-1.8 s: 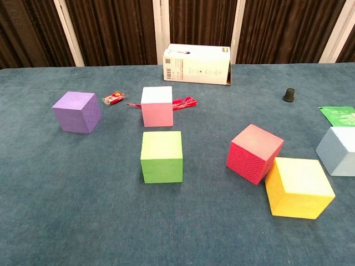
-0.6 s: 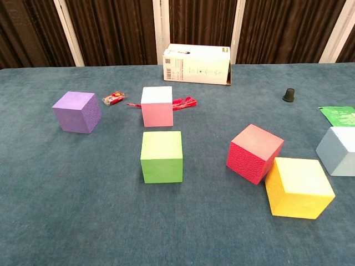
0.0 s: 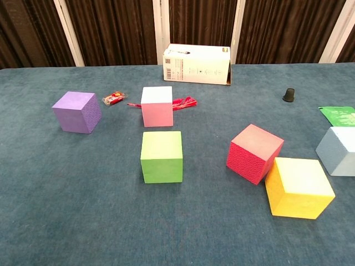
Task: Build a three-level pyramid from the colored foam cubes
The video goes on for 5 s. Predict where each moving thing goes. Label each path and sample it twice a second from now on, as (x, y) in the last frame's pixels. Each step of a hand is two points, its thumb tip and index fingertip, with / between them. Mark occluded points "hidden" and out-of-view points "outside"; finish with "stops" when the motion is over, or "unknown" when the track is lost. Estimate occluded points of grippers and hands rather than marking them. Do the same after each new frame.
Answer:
red foam cube: (255, 154) (255, 154) (255, 154) (255, 154) (255, 154) (255, 154) (255, 154) (255, 154) (254, 154) (253, 152) (243, 139)
right robot hand: outside (323, 126)/(310, 76) (282, 137)/(277, 89) (249, 145)/(252, 99) (246, 144)/(253, 99) (244, 149)/(253, 105) (246, 155)/(255, 113) (248, 158)/(256, 120) (248, 163)/(256, 125) (246, 161)/(256, 126) (238, 147)/(246, 112)

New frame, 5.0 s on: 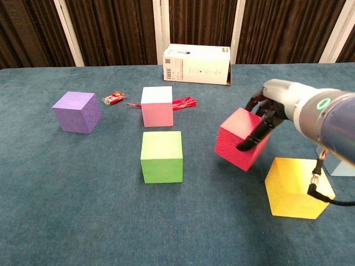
red foam cube: (243, 139) (216, 111) (204, 101) (202, 97) (200, 96) (196, 99) (192, 100) (188, 103) stops
right robot hand: (238, 147)/(246, 112) (219, 120)/(211, 85) (209, 109)/(196, 80) (206, 103)/(194, 77) (204, 100)/(191, 77) (200, 103)/(187, 79) (196, 104)/(184, 80) (192, 107)/(180, 83) stops

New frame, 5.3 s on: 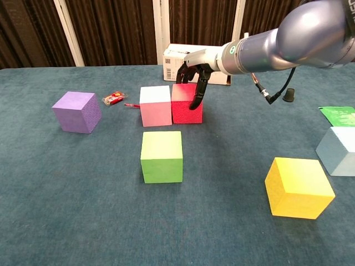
right robot hand: (191, 109)/(179, 85) (189, 106)/(176, 85) (191, 106)/(177, 85) (191, 108)/(177, 85) (187, 110)/(172, 87) (186, 111)/(172, 88) (188, 111)/(174, 89) (187, 110)/(173, 89) (183, 111)/(170, 88) (182, 111)/(170, 88) (189, 115)/(173, 88)

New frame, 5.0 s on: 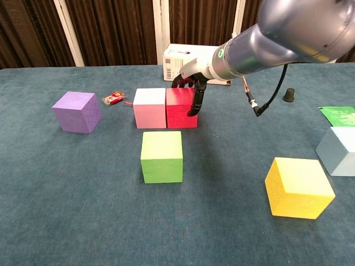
right robot hand: (189, 115)/(173, 88) (258, 89)/(242, 54) (354, 58)/(343, 11) outside outside outside outside outside outside outside outside
left robot hand: outside outside outside outside outside outside (1, 101)/(28, 56) (12, 107)/(48, 63) (46, 114)/(78, 76) (67, 121)/(94, 90) (71, 119)/(95, 91)

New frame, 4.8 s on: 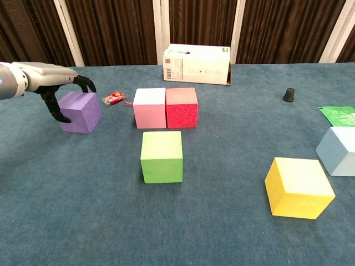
purple foam cube: (78, 112) (78, 112) (78, 112) (77, 111) (79, 103) (96, 88) (108, 96) (113, 104) (114, 104) (116, 106) (119, 106)
left robot hand: (70, 121)/(95, 91) (72, 116)/(94, 91) (69, 115)/(90, 92) (68, 114)/(86, 92) (70, 105)/(85, 83) (90, 91)/(98, 67) (103, 98)/(111, 75) (108, 105)/(116, 83) (110, 106)/(119, 84) (113, 108)/(121, 85) (116, 109)/(123, 86)

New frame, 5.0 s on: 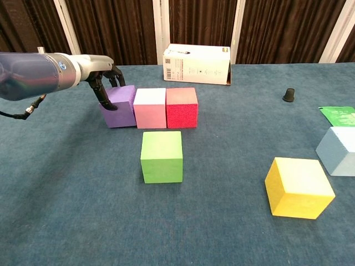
left robot hand: (116, 109)/(123, 86) (115, 110)/(122, 88) (115, 109)/(122, 86) (117, 110)/(124, 88) (118, 111)/(126, 88) (119, 112)/(127, 90) (119, 112)/(127, 88) (115, 110)/(126, 82) (109, 107)/(122, 75) (114, 111)/(127, 77) (122, 114)/(134, 79)

